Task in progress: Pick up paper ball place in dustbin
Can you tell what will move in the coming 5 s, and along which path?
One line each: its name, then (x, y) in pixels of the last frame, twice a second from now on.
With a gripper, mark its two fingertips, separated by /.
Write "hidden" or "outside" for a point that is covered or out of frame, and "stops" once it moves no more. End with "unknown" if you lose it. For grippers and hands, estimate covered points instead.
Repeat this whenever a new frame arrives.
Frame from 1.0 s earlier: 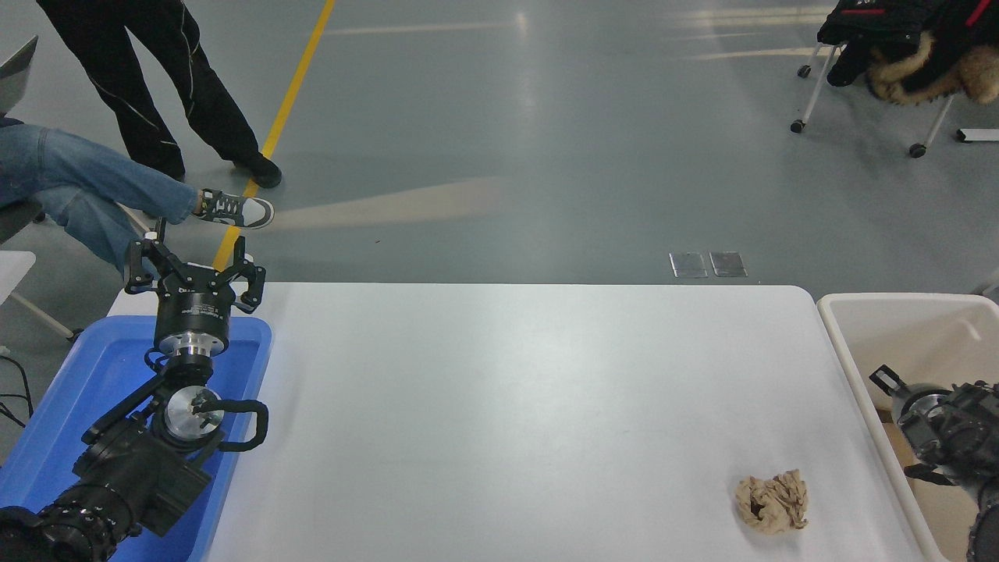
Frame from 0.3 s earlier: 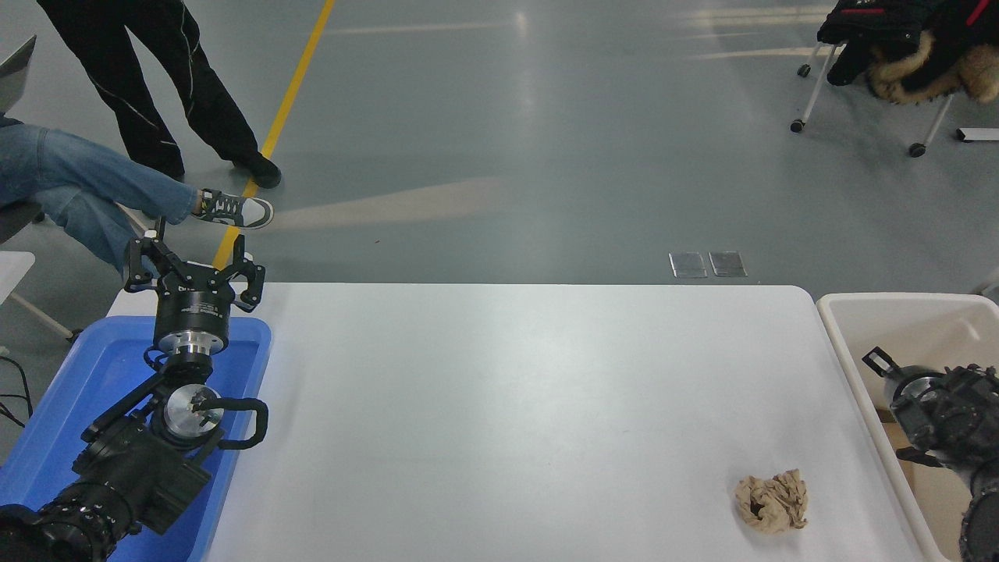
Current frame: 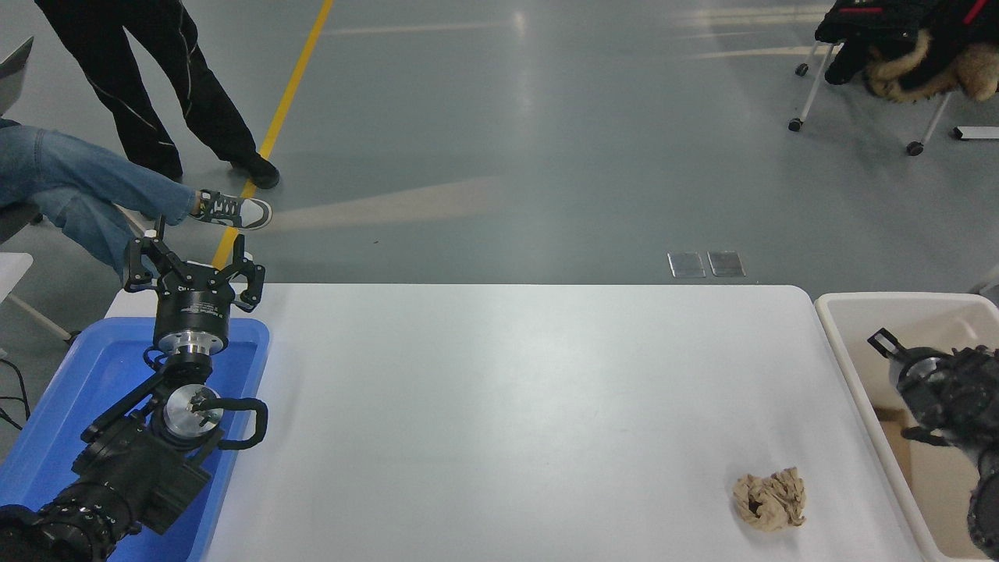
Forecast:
crumpled brown paper ball: (773, 503) (773, 503) (773, 503) (773, 503) (773, 503) (773, 503) (773, 503) (776, 509) (798, 451) (826, 324) (860, 265)
robot's right gripper: (881, 337)/(928, 379) (798, 267)/(850, 308) (688, 265)/(762, 293) (667, 274)/(763, 295) (741, 349)/(828, 372) (753, 475)/(829, 501) (750, 482)/(818, 513) (778, 509)/(778, 509) (797, 460)/(797, 460) (827, 317)/(827, 317) (844, 271)/(844, 271)

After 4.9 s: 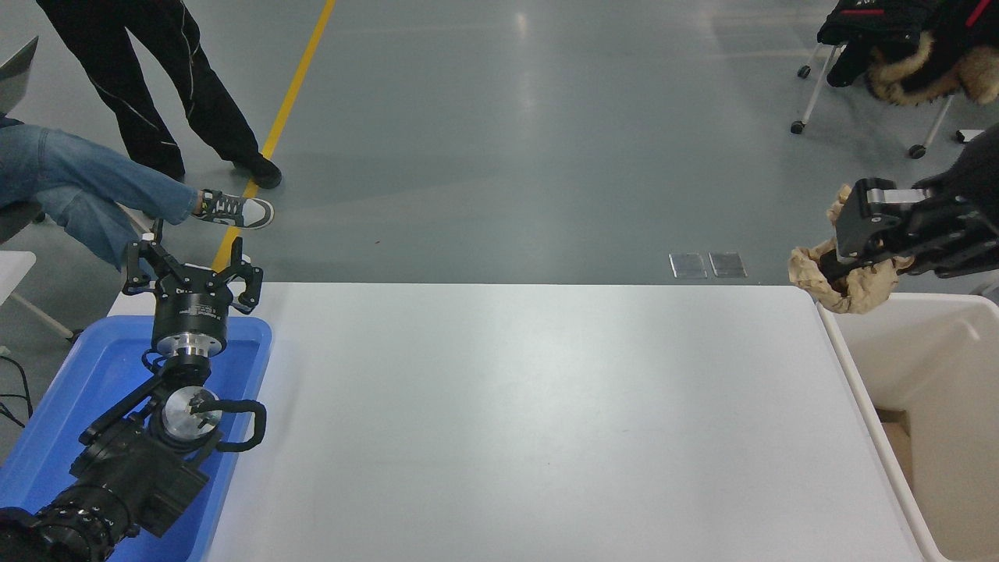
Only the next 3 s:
crumpled brown paper ball: (846, 262) (934, 282) (973, 370) (982, 427) hidden hidden hidden
robot's right gripper: (839, 264)/(839, 264) (933, 283)/(933, 283) outside (967, 416)/outside (940, 391)/outside (874, 316)/(942, 357) (799, 285)/(880, 321)

